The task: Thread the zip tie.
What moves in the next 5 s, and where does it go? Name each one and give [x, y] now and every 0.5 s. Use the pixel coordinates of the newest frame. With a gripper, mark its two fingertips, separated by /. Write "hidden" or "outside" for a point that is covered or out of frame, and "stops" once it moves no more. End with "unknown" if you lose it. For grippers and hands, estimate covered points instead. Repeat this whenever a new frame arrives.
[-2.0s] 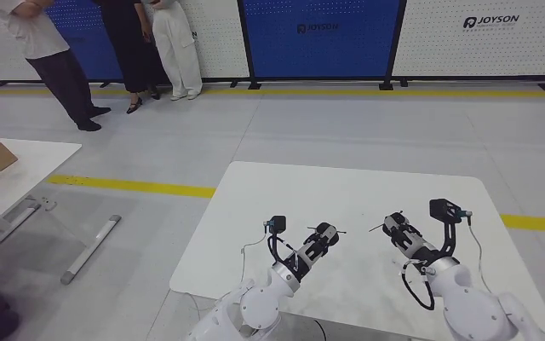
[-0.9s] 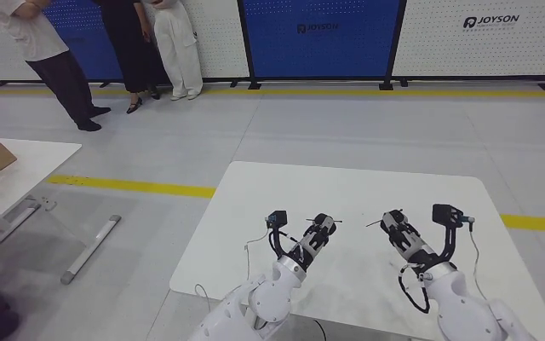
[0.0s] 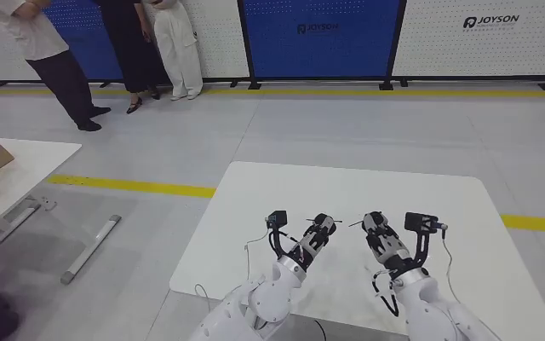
black zip tie: [365, 219] [364, 216] [357, 215] stops
robot's right gripper: [365, 215]/[365, 215] [362, 211]/[363, 211] [357, 209]/[357, 209] [355, 209]/[356, 209] [360, 209]/[360, 209] [359, 210]/[359, 210] [358, 209]/[358, 209] [353, 210]/[353, 210] [359, 210]/[359, 210] stops

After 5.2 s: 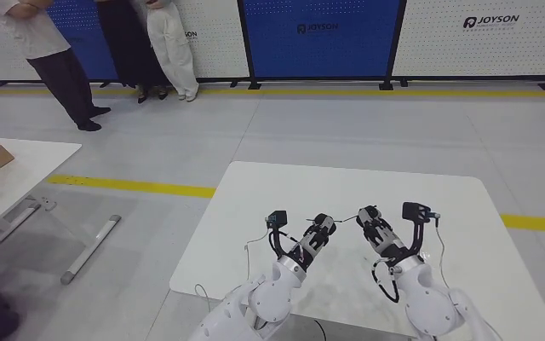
black zip tie: [359, 215] [354, 217] [352, 217] [352, 217] [353, 218] [355, 221] [358, 224] stops
robot's right gripper: [359, 209]/[359, 210] [353, 211]/[354, 211] [351, 212]/[351, 212] [351, 212]/[351, 212] [350, 213]/[351, 213] [347, 210]/[359, 215] [345, 218]/[359, 221] [351, 221]/[351, 221] stops

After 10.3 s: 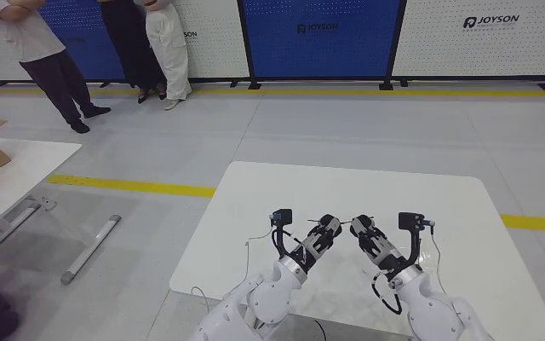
black zip tie: [356, 220] [355, 221] [356, 222] [358, 221] [355, 217] [349, 210] [349, 210] [350, 212] [352, 215] [353, 217] [354, 219]
robot's left gripper: [338, 217]/[338, 217] [340, 217]/[340, 217] [329, 221]/[347, 218] [335, 218]/[337, 218] [337, 215]/[337, 215] [329, 207]/[329, 207] [329, 207]/[329, 207] [330, 208]/[330, 208] [330, 210]/[331, 210] [336, 215]/[336, 215] [340, 219]/[340, 218]
robot's right gripper: [350, 219]/[353, 219] [349, 220]/[350, 220] [353, 220]/[353, 220] [354, 220]/[354, 220] [352, 219]/[355, 219] [345, 223]/[376, 225] [347, 222]/[383, 221] [346, 225]/[384, 221] [340, 227]/[365, 222] [338, 229]/[360, 223] [340, 228]/[359, 222]

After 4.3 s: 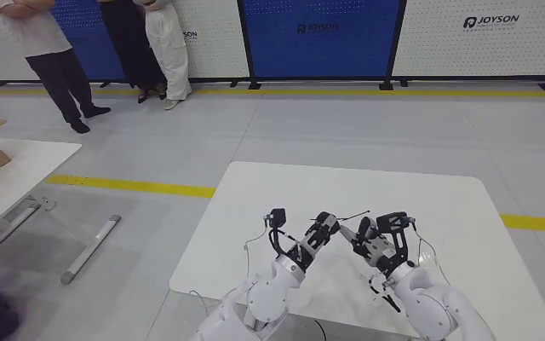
black zip tie: [353, 217] [353, 219] [354, 221] [355, 223] [357, 223] [359, 223] [359, 224] [360, 225] [353, 225] stops
robot's left gripper: [334, 214]/[335, 214] [339, 218]/[339, 218] [340, 218]/[340, 218] [341, 219]/[341, 219] [341, 219]/[341, 219] [340, 220]/[341, 220] [342, 220]/[342, 220] stops
robot's right gripper: [338, 229]/[361, 222] [340, 228]/[359, 222] [341, 228]/[356, 223] [345, 226]/[349, 225] [346, 228]/[346, 227] [343, 231]/[346, 229] [340, 230]/[354, 225] [342, 228]/[351, 224] [347, 227]/[347, 227] [345, 229]/[345, 229] [343, 230]/[343, 230]

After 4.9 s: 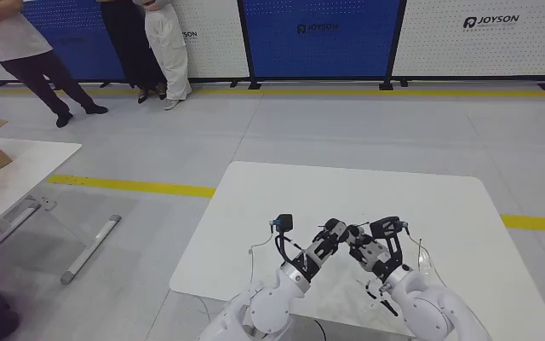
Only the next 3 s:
black zip tie: [336, 226] [336, 227] [336, 228] [317, 219] [301, 211] [297, 208] [297, 208]
black zip tie: [353, 226] [350, 227] [347, 228] [324, 220] [305, 212] [301, 208] [301, 208]
robot's left gripper: [344, 221]/[344, 221] [346, 223]/[346, 223] [346, 223]/[346, 223] [332, 216]/[332, 216] [302, 203]/[302, 203] stops
robot's right gripper: [343, 230]/[343, 230] [342, 231]/[342, 231] [342, 231]/[342, 231] [357, 222]/[377, 219] [449, 214]/[460, 228] [454, 214]/[464, 229] [454, 214]/[464, 229]

